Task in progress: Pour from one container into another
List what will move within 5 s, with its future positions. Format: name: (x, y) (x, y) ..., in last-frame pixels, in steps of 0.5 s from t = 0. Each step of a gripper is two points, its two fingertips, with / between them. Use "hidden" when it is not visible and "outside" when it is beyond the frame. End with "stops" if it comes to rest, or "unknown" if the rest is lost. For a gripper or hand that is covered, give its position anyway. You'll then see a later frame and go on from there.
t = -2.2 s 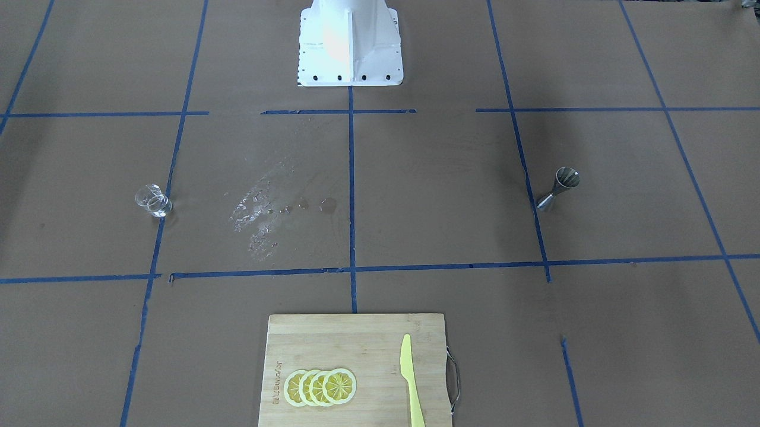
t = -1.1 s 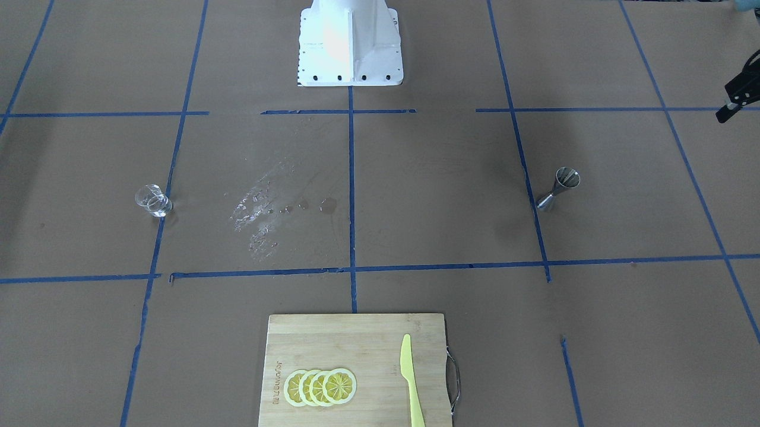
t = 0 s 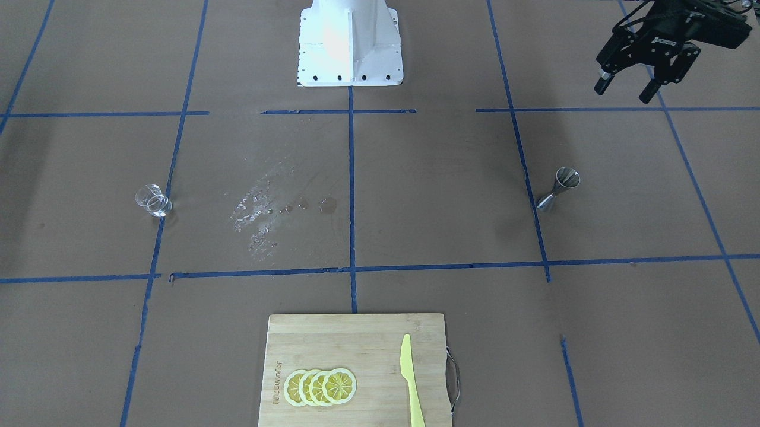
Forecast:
robot's left gripper: (641, 101)/(599, 93) (601, 109)/(560, 107) (577, 115)/(538, 119) (560, 146)/(523, 152) (572, 162)/(534, 171) (568, 178)/(534, 187) (569, 182)/(535, 191) (563, 188)/(530, 197) (570, 192)/(539, 202) (573, 195)/(545, 204) (571, 200)/(550, 207)

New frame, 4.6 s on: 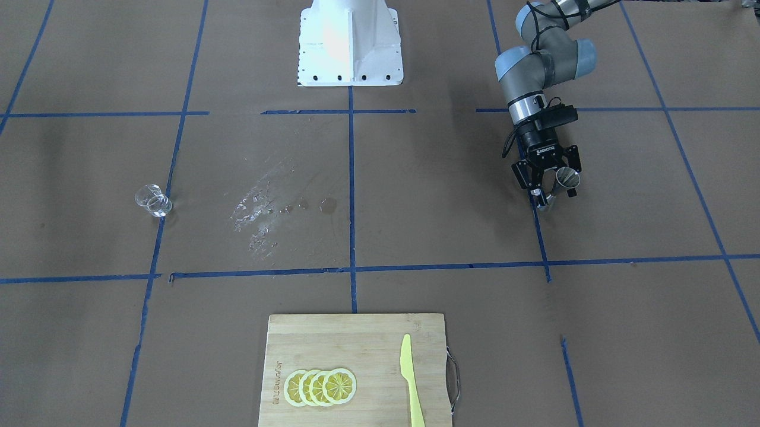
steel jigger: (558, 189) (558, 189) (561, 181) (561, 171) (553, 160) (530, 156) (507, 152) (479, 145) (453, 140) (448, 146) (444, 152)
robot's left gripper: (572, 196)/(546, 205) (571, 200)/(550, 207) (568, 202)/(559, 205) (566, 188)/(557, 190) (555, 178)/(545, 179) (544, 177)/(533, 178) (510, 175)/(499, 175) (485, 171)/(474, 170) (451, 165)/(440, 162) (438, 177)/(427, 174) (440, 181)/(429, 178)
robot's right gripper: outside outside outside outside (51, 137)/(5, 137) (80, 128)/(34, 131) (98, 129)/(50, 134) (119, 136)/(70, 140) (135, 140)/(86, 144) (147, 147)/(99, 149) (149, 160)/(104, 163)

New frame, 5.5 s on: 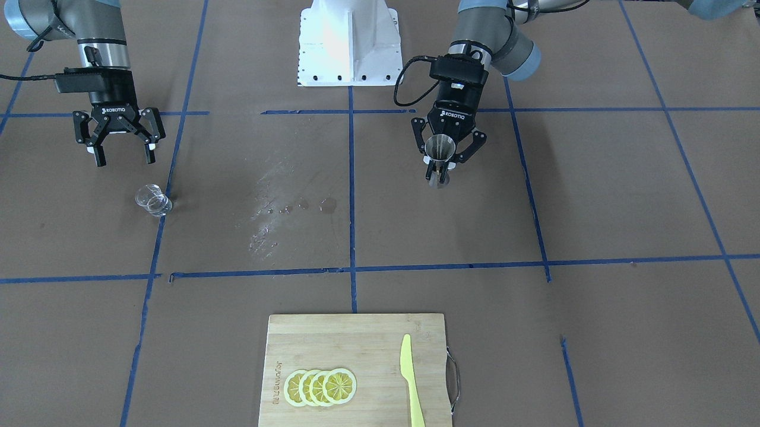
robot's right gripper: (157, 169)/(112, 171) (171, 181)/(127, 183) (177, 185)/(133, 187) (179, 190)/(136, 192) (175, 196)/(131, 197) (181, 206)/(137, 206) (179, 209)/(134, 209) (180, 208)/(137, 209) (177, 209)/(137, 210) (174, 212)/(140, 213) (170, 215)/(146, 216)

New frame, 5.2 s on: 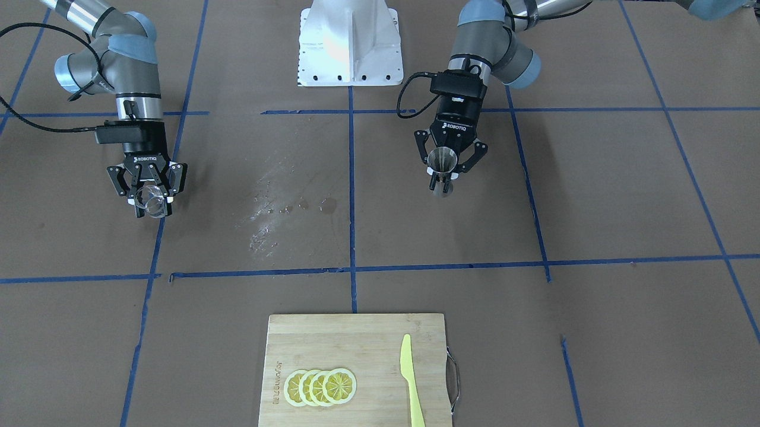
steel jigger: (442, 170) (417, 167) (387, 164) (368, 167) (348, 169) (336, 172) (325, 174) (312, 167) (300, 161) (295, 158) (293, 157)
clear glass cup: (153, 200) (160, 188) (170, 173) (182, 166) (194, 159) (207, 154) (221, 149) (230, 149) (239, 149) (244, 147) (249, 145)
robot's left gripper: (444, 192)/(433, 190) (417, 185)/(406, 182) (385, 187)/(375, 183) (356, 189)/(347, 185) (345, 192)/(335, 188) (340, 195)/(331, 191) (327, 194)/(318, 190) (311, 189)/(302, 184) (301, 182)/(292, 177) (296, 179)/(287, 174) (293, 178)/(285, 173)
robot's right gripper: (167, 216)/(143, 217) (173, 204)/(148, 207) (189, 187)/(161, 193) (200, 180)/(173, 187) (222, 172)/(194, 180) (238, 168)/(211, 175) (242, 165)/(214, 173) (252, 170)/(224, 175) (258, 169)/(231, 174) (262, 167)/(236, 172) (265, 165)/(241, 169)

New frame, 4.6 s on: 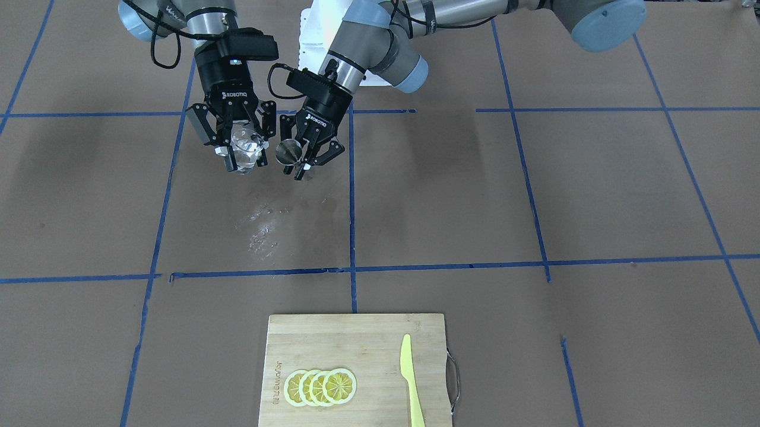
robot's right gripper: (262, 167)/(236, 171) (268, 164)/(244, 168) (273, 163)/(250, 167) (268, 164)/(245, 166) (271, 160)/(250, 161) (268, 160)/(249, 161) (265, 161)/(246, 161) (264, 160)/(245, 159) (263, 158)/(247, 156) stops

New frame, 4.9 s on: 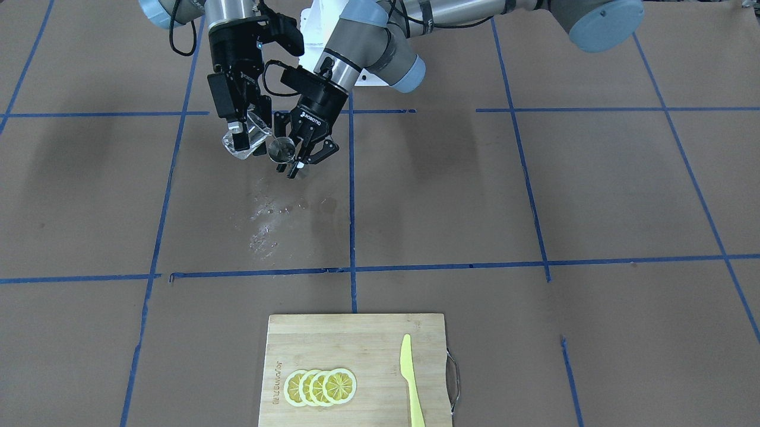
steel jigger: (289, 155) (289, 155) (289, 155) (289, 155) (289, 155) (289, 155) (289, 156) (292, 156) (294, 157) (303, 158) (310, 159)
clear glass cup: (247, 135) (246, 135) (248, 134) (251, 133) (253, 131) (251, 129) (247, 128) (239, 129) (231, 129) (222, 132) (215, 134)
robot's left gripper: (289, 177)/(280, 172) (288, 176)/(280, 171) (288, 176)/(280, 171) (288, 176)/(280, 171) (288, 176)/(279, 171) (286, 176)/(278, 170) (287, 177)/(279, 172) (289, 178)/(280, 173) (292, 178)/(284, 172) (298, 177)/(289, 172) (311, 182)/(302, 176)
robot's right gripper: (260, 155)/(245, 151) (259, 155)/(245, 151) (259, 155)/(245, 149) (264, 150)/(251, 144) (267, 147)/(254, 140) (266, 147)/(252, 140) (264, 149)/(247, 142) (264, 148)/(244, 142) (249, 152)/(225, 145) (237, 157)/(207, 151) (232, 157)/(197, 154)

